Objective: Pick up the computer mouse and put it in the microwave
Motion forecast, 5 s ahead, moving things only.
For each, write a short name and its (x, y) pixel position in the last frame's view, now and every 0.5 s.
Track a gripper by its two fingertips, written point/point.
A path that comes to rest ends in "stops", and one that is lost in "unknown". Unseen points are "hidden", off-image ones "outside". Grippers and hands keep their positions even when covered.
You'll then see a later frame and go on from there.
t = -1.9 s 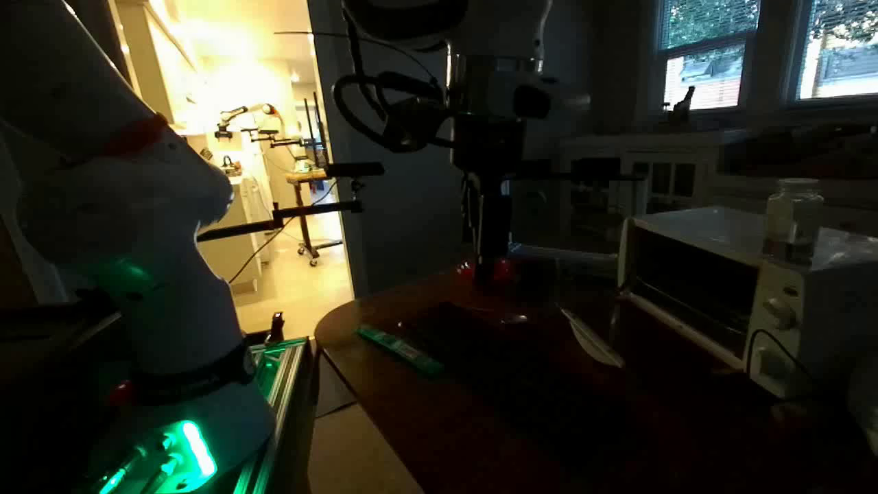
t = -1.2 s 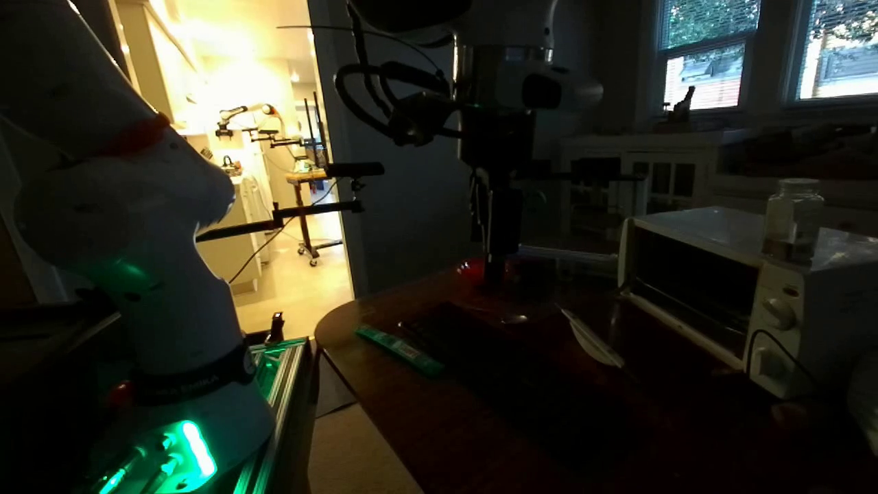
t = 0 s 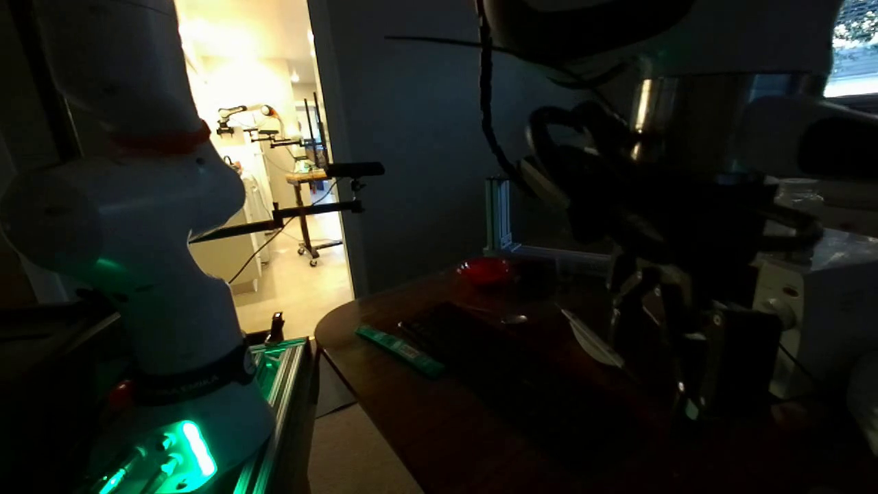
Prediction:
black robot gripper: (720, 431)/(639, 379) (778, 490)/(683, 442) outside outside outside outside outside outside outside outside outside

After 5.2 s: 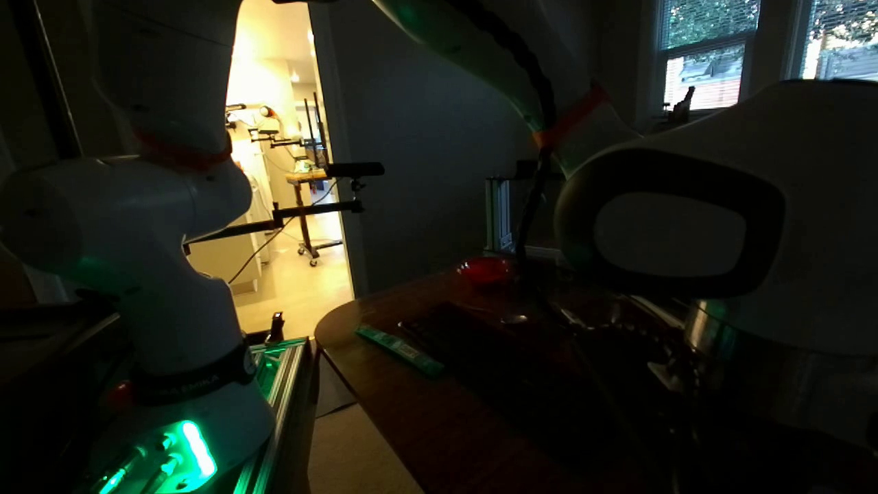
red-handled black spatula: hidden hidden hidden hidden hidden hidden hidden (730, 479) (713, 458) (680, 434) (652, 414)
black robot gripper: outside outside outside outside outside outside outside (656, 489)/(645, 476) (623, 467)/(615, 454) (588, 445)/(581, 432) (567, 424)/(561, 412)

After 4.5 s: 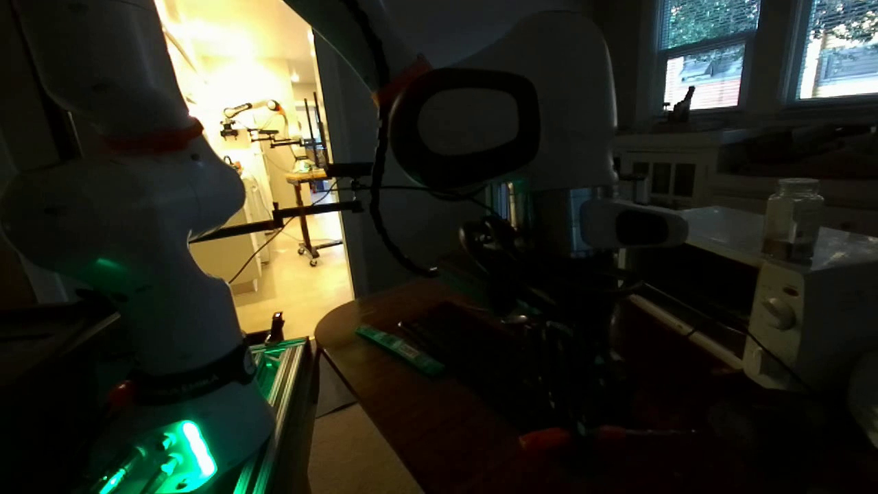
red-handled black spatula: (678, 432) (650, 413) (623, 394) (603, 373) (597, 357) (594, 339) (599, 321) (611, 308) (630, 302) (650, 296) (671, 294)
black robot gripper: (586, 443)/(579, 431) (565, 423)/(560, 411) (545, 402)/(540, 391) (539, 382)/(535, 371) (540, 367)/(535, 356) (547, 347)/(540, 337) (559, 326)/(550, 316) (576, 312)/(567, 304) (598, 304)/(588, 297) (620, 297)/(609, 291) (641, 294)/(630, 288)

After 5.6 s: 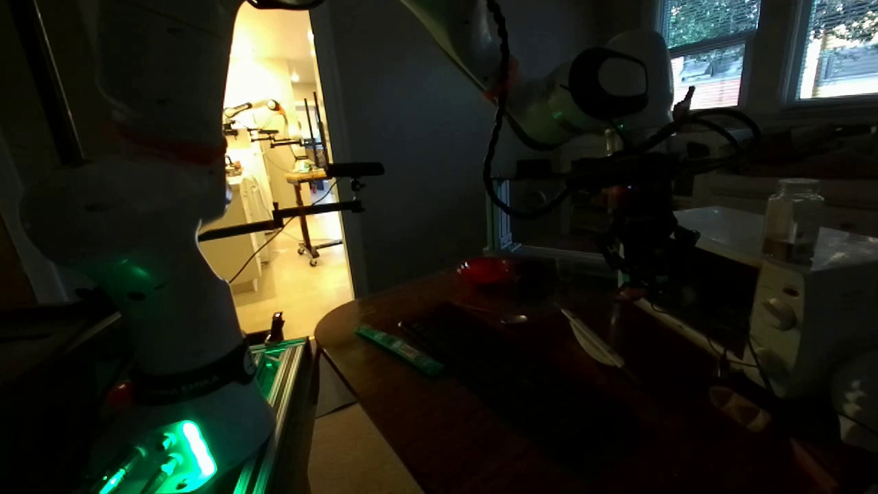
red-handled black spatula: (682, 292) (687, 287) (693, 281) (702, 275) (706, 277) (686, 290) (647, 302) (647, 327) (668, 363) (724, 441) hidden
black robot gripper: (654, 292)/(643, 288) (658, 287)/(647, 283) (666, 279)/(655, 275) (682, 269)/(671, 265) (687, 271)/(676, 267) (660, 285)/(650, 281) (608, 304)/(598, 296) (587, 330)/(578, 319) (583, 363)/(575, 351) (621, 442)/(612, 425) outside

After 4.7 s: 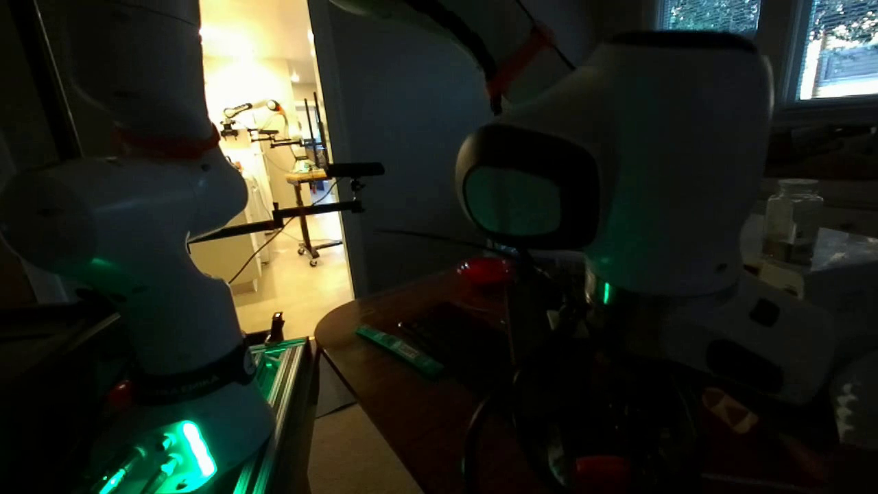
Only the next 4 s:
black robot gripper: (643, 483)/(634, 465) outside outside outside (683, 464)/(604, 419) (660, 387)/(588, 356) (631, 288)/(566, 273) (625, 267)/(559, 254) (620, 251)/(554, 240)

